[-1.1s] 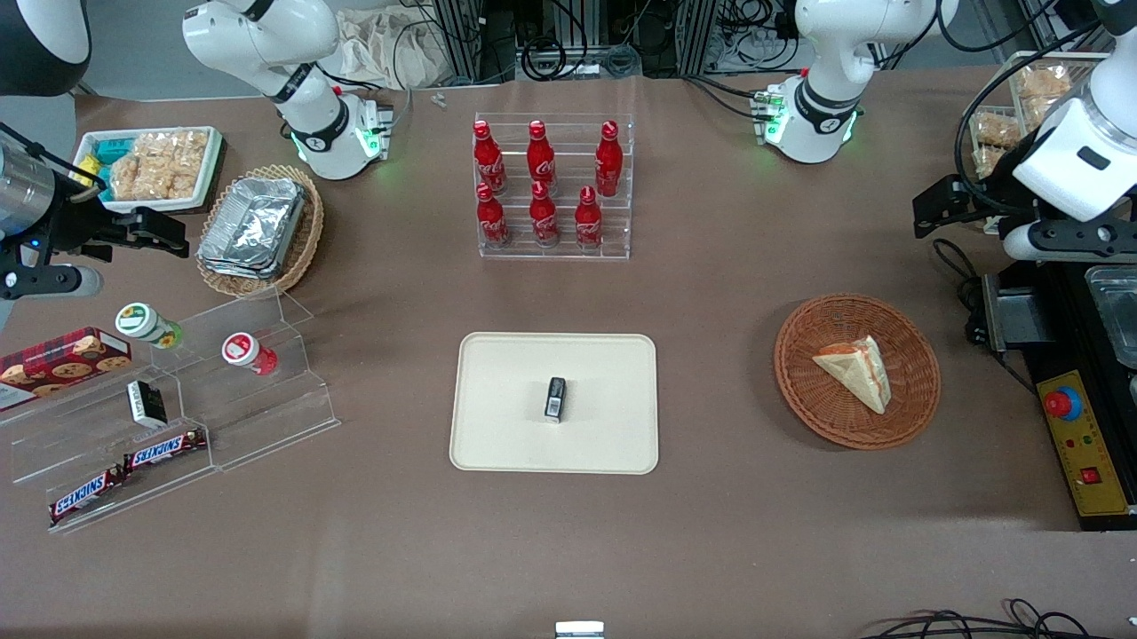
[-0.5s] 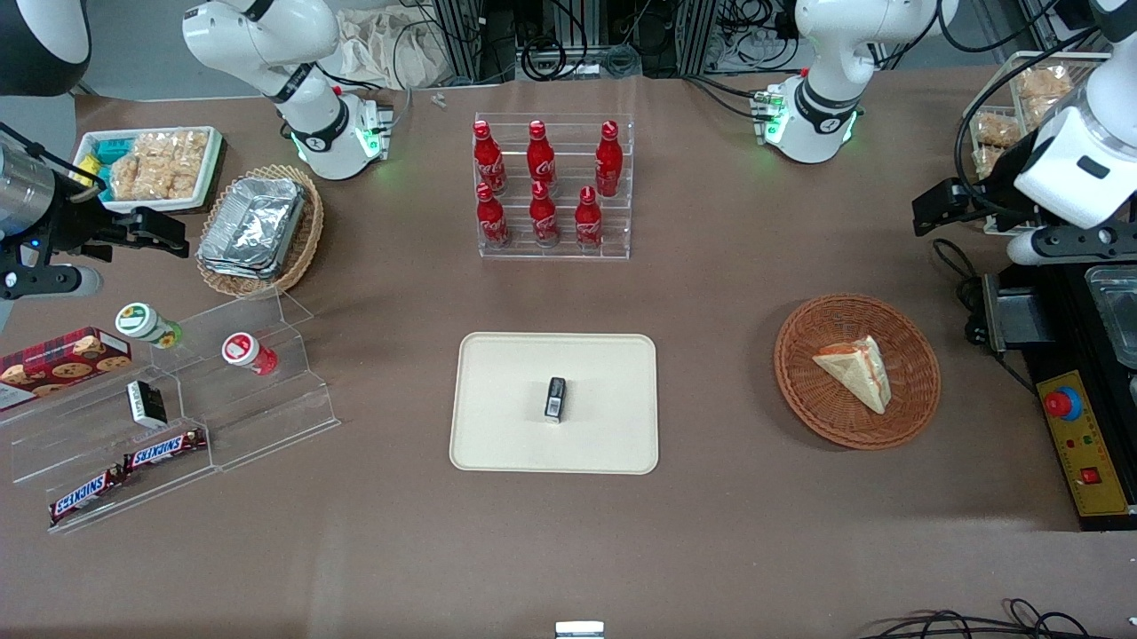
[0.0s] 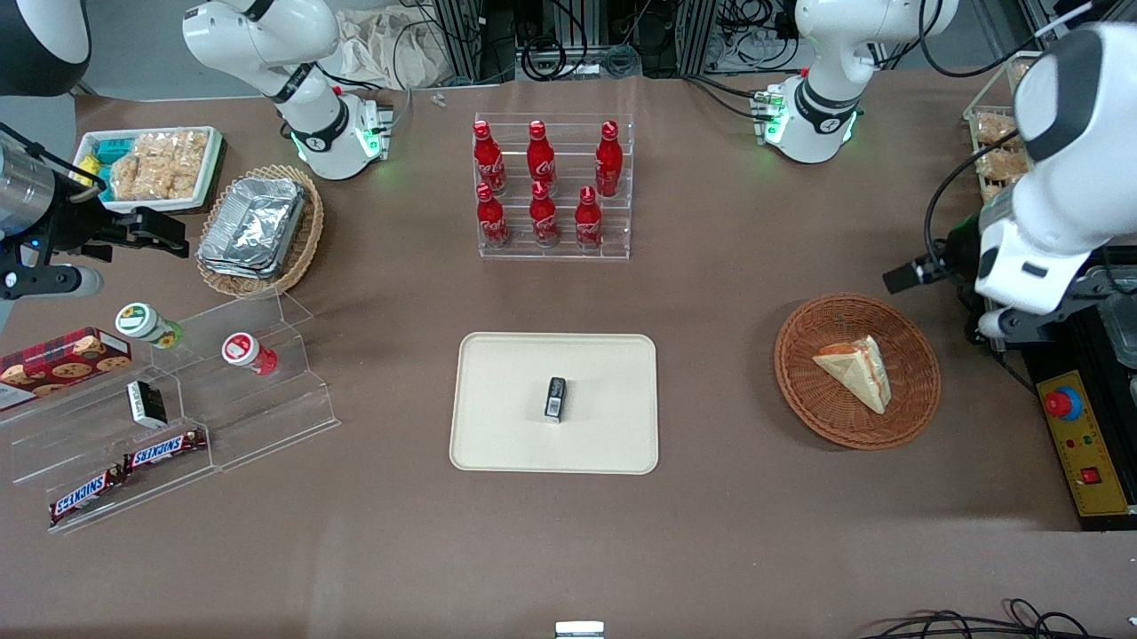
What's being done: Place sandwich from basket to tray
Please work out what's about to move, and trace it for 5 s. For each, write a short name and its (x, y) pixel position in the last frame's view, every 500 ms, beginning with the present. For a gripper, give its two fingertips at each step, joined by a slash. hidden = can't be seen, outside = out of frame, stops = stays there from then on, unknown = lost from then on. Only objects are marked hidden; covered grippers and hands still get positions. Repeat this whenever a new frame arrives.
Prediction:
triangular sandwich: (858, 371) (858, 371) (858, 371) (858, 371) (881, 361) (825, 324) (734, 340) (645, 369) (631, 390) (625, 398) (625, 398)
gripper: (893, 292)/(951, 270) (853, 346)/(894, 318) (859, 368)/(893, 338) (848, 377)/(877, 348) (869, 369)/(881, 358) (839, 311)/(851, 306) (692, 331)/(703, 330) (636, 345)/(647, 344) (620, 377)/(630, 377) (613, 389)/(645, 391) (627, 372)/(680, 362)

